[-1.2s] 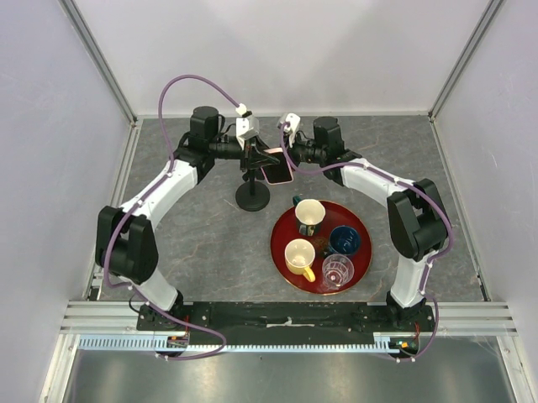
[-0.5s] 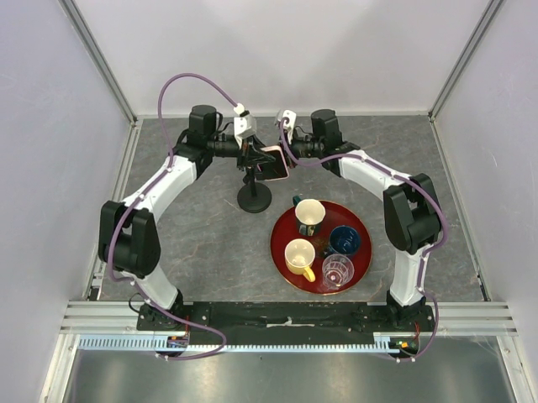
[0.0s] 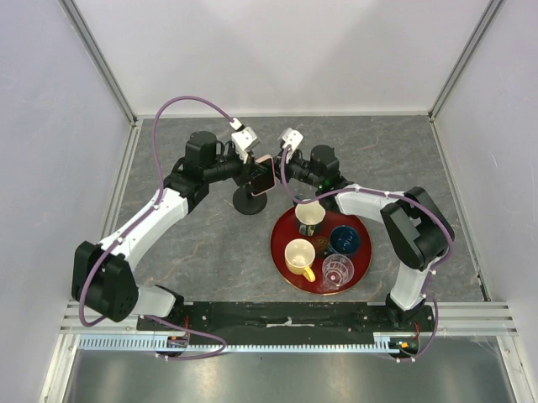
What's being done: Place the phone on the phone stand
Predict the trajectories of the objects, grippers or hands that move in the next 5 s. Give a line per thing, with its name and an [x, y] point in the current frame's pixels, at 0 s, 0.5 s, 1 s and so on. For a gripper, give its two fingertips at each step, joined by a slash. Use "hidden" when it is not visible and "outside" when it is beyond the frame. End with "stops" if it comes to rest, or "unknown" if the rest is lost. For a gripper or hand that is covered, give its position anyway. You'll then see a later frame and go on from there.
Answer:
pink-cased phone: [262, 175] [251, 172] [234, 167] [233, 171] [235, 189] [235, 199] [242, 200] [253, 187] [259, 176] stops
black phone stand: [250, 190] [244, 188] [227, 184] [224, 188] [221, 202] [221, 211] [233, 213] [248, 202] [256, 192] stops
robot's left gripper: [264, 166]/[265, 168] [245, 161]/[247, 162] [230, 153]/[233, 153] [230, 158]/[232, 159] [237, 182]/[239, 182] [235, 191]/[237, 192] [238, 193]/[240, 195] [259, 179]/[261, 181] [258, 166]/[259, 167] [257, 166]/[258, 167] [248, 167]/[257, 172]
robot's right gripper: [263, 163]/[263, 163] [261, 162]/[261, 162] [268, 161]/[268, 161] [261, 165]/[273, 156] [250, 189]/[255, 171] [236, 207]/[235, 189] [240, 204]/[239, 200] [262, 192]/[264, 185] [262, 184]/[270, 170] [286, 166]/[296, 155] [284, 171]/[292, 160]

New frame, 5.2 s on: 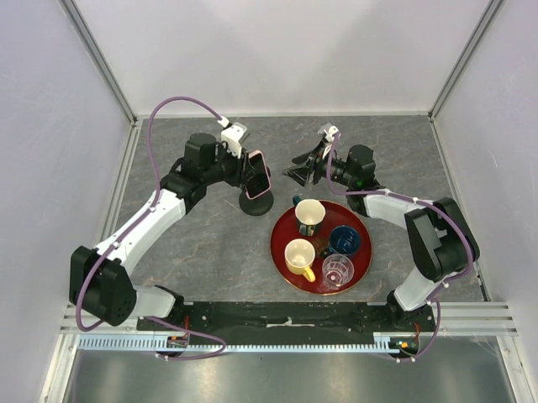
pink-cased phone: [257, 175] [248, 170] [197, 143] [163, 123] [156, 114] [147, 113] stops
black phone stand: [256, 191] [243, 186] [197, 163] [167, 143] [161, 135] [153, 136] stops
robot's left gripper: [250, 168]/[255, 171] [242, 166]/[244, 167] [186, 138]/[188, 138] [159, 117]/[161, 117] [146, 111]/[148, 111] [142, 110]/[144, 111] [127, 105]/[147, 107] [126, 109]/[148, 107] [115, 151]/[127, 129] [221, 169]/[241, 165] [233, 204]/[250, 216]
robot's right gripper: [284, 171]/[292, 160] [284, 172]/[292, 161] [284, 170]/[292, 160] [283, 169]/[290, 158] [284, 168]/[291, 157] [284, 169]/[291, 159] [284, 169]/[291, 159] [284, 169]/[291, 159] [288, 163]/[299, 154] [323, 141]/[348, 138] [361, 182]/[392, 182]

